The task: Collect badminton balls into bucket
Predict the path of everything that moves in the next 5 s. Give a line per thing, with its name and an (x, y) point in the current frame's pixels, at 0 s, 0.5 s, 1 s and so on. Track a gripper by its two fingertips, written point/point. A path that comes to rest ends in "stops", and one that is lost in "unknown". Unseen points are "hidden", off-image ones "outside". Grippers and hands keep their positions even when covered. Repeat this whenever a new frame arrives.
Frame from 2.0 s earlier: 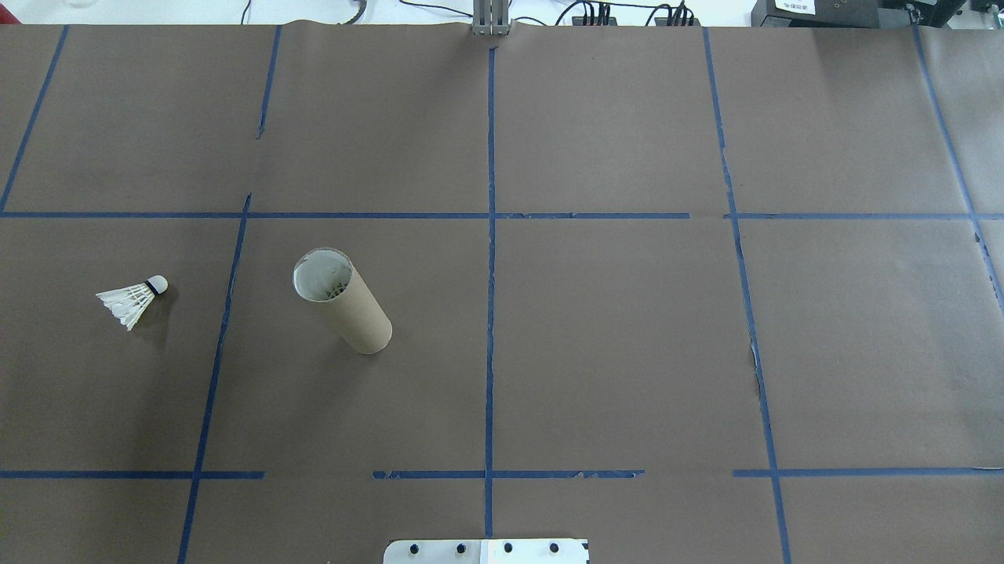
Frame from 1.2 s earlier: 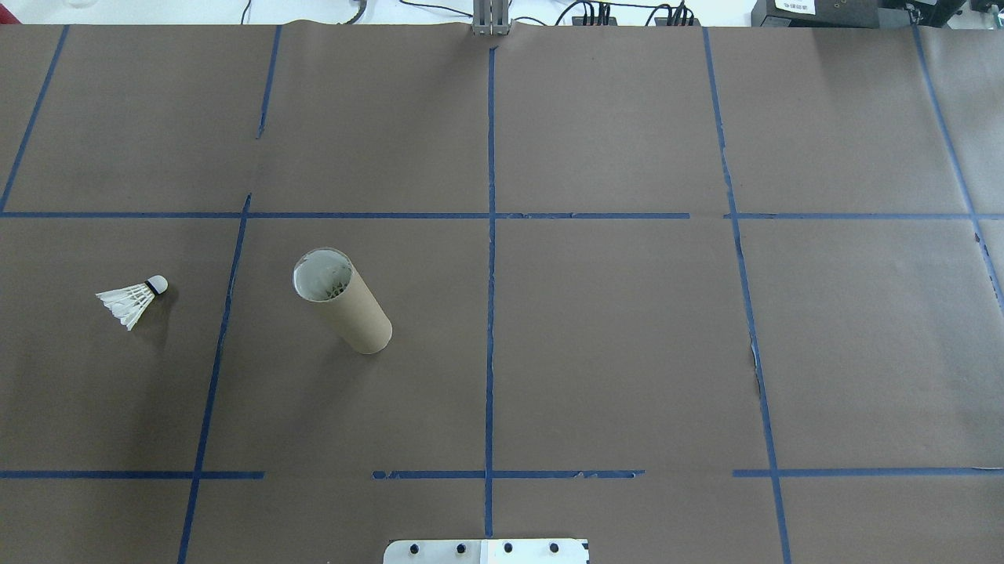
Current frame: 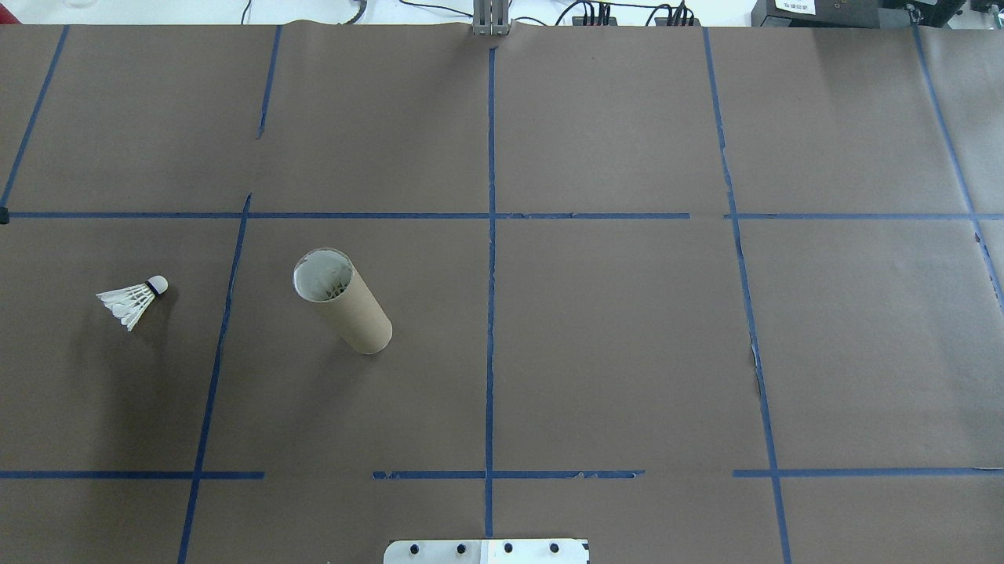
white feather shuttlecock: (133, 301) (133, 301) (133, 301) (133, 301) (135, 302) (134, 297) (149, 278) (181, 238) (183, 223) (175, 218) (230, 232)
black two-finger gripper: (8, 216)/(0, 254) (62, 243)/(35, 281) (121, 267)/(93, 311) (128, 282)/(109, 307) (126, 294)/(123, 301) (128, 284)/(125, 291) (149, 262)/(145, 270) (189, 221)/(184, 227) (199, 207)/(192, 213) (201, 206)/(193, 209) (260, 220)/(253, 224)

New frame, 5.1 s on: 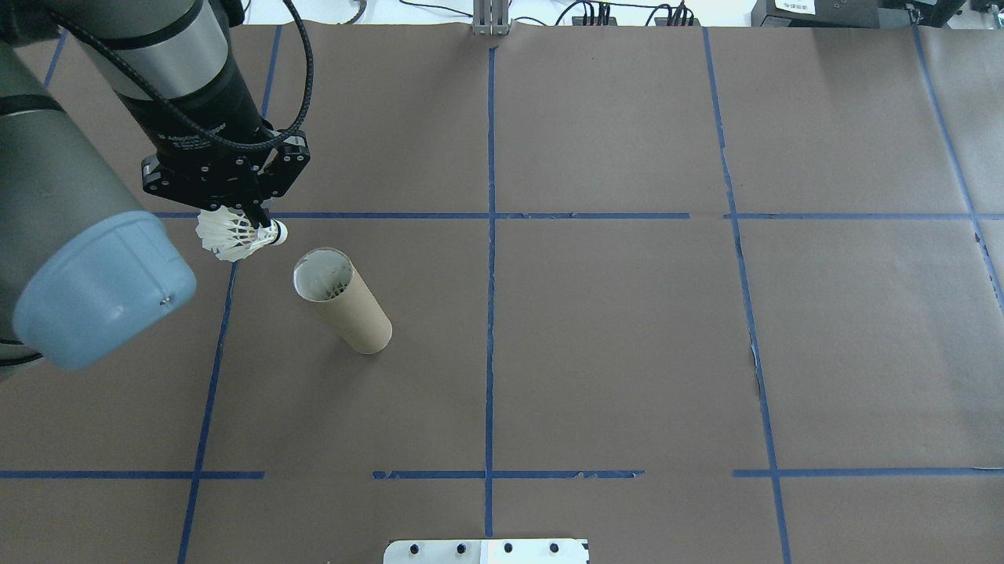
white feather shuttlecock: (237, 233) (267, 247) (280, 258) (293, 266) (320, 274) stops
black two-finger gripper: (268, 222)/(260, 226) (301, 240)/(292, 243) (312, 252)/(303, 255) (319, 256)/(303, 258) (336, 218)/(264, 229) (184, 86)/(86, 88) outside outside outside outside outside

